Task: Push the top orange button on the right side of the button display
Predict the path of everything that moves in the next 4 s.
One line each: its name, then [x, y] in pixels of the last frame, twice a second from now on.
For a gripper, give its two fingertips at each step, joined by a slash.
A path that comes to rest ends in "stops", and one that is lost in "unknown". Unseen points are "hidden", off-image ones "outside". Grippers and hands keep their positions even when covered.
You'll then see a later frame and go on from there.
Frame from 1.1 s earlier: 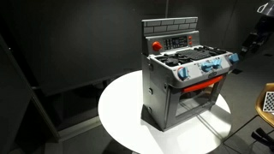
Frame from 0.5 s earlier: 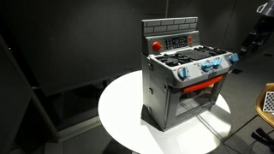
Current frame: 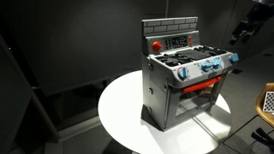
black robot gripper: [232, 43]/[243, 41] [213, 39]/[225, 38] [198, 38]/[210, 37] [191, 37]/[204, 36] [191, 37]/[203, 36] [192, 36]/[204, 35] [201, 33]/[214, 33] [219, 29]/[232, 29] [237, 25]/[250, 23]

